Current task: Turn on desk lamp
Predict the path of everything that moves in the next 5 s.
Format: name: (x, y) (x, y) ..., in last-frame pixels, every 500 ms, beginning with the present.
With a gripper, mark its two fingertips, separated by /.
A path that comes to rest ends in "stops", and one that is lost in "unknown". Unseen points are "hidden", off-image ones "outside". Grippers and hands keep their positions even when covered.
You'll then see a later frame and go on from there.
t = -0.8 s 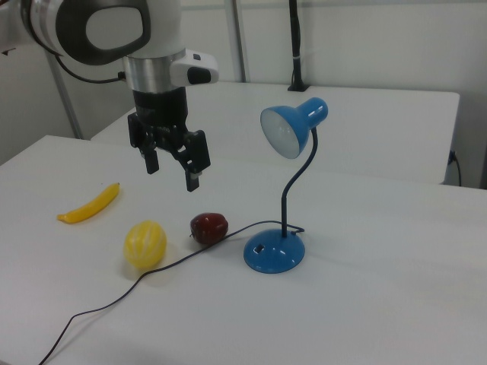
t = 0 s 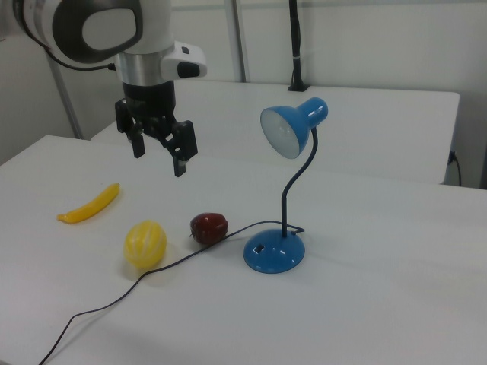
black robot gripper: (140, 156)/(179, 175) (187, 170)/(205, 184) (219, 179)/(227, 184) (238, 191)/(242, 192) (244, 210)/(248, 210) (248, 224)/(251, 224) (250, 235)/(254, 235) (254, 242)/(257, 241) (257, 243)/(261, 242) (261, 244)/(264, 244) (261, 245)/(265, 244)

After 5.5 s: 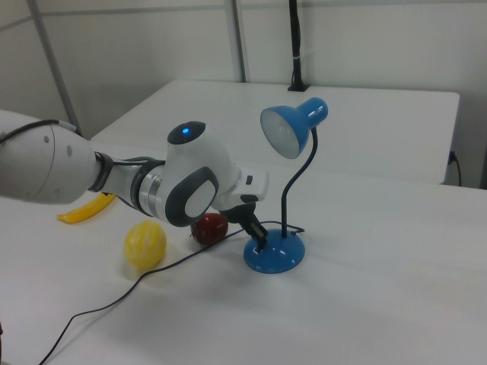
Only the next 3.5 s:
black robot gripper: (260, 246)/(264, 245) (261, 245)/(265, 244) (263, 245)/(267, 244) (264, 244)/(268, 243) (248, 230)/(253, 233) (223, 216)/(232, 222) (176, 204)/(199, 215) (140, 195)/(174, 209)

